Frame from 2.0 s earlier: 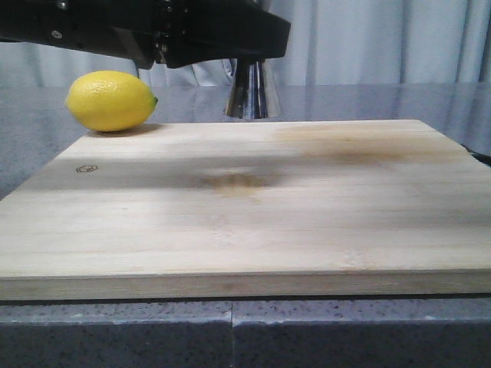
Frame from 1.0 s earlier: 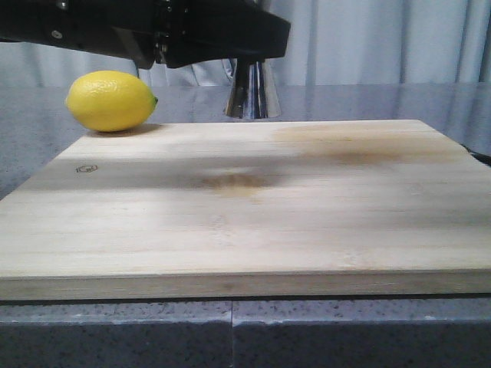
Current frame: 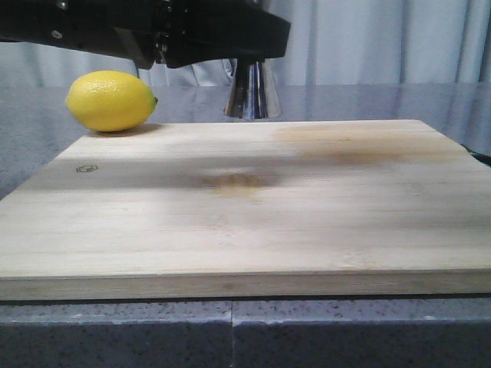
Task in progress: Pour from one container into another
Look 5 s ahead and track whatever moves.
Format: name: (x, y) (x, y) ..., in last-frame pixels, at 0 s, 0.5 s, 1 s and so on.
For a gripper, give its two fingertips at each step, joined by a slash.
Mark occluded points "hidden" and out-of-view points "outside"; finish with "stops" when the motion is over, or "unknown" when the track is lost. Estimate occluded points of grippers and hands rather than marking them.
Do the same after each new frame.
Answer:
small clear glass beaker: hidden hidden hidden hidden hidden hidden hidden hidden (368, 70) (361, 99) (360, 107)
robot's right gripper: outside outside outside outside outside outside outside (393, 16)/(426, 4) (349, 74)/(378, 65) (340, 104)/(368, 96) (340, 113)/(367, 104)

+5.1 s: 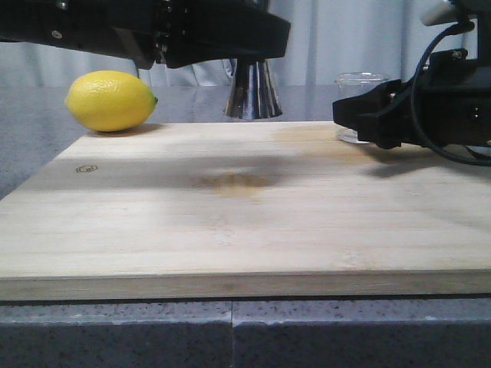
steel double-cone jigger: (250, 41) (250, 41) (250, 41) (250, 41) (250, 41) (250, 42) (232, 35) (199, 53) (182, 75) (173, 84) (170, 95)
robot's left gripper: (283, 39)/(286, 38) (283, 39)/(286, 38) (283, 39)/(286, 38) (283, 39)/(286, 38) (283, 39)/(286, 38) (283, 40)/(286, 39) (272, 37)/(275, 37) (222, 51)/(224, 51) (214, 93)/(216, 96) (197, 95)/(199, 97) (199, 110)/(201, 113)
robot's right gripper: (340, 113)/(367, 104) (340, 113)/(367, 104) (340, 113)/(367, 104) (338, 116)/(368, 106) (333, 114)/(373, 102) (341, 54)/(386, 42) outside outside outside outside outside

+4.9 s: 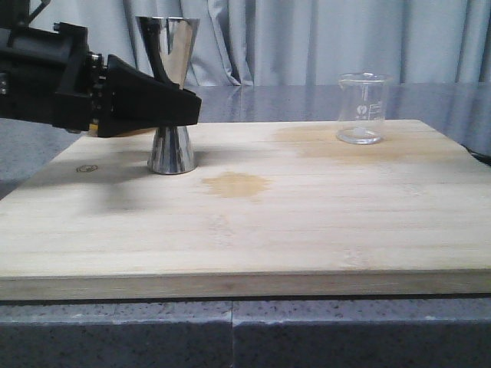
robot's left gripper: (198, 109)/(200, 112) (200, 110)/(202, 113) (200, 110)/(202, 113) (200, 110)/(202, 113) (199, 110)/(202, 113) (197, 109)/(204, 116) (191, 97)/(200, 102) (144, 79)/(146, 83) outside outside outside

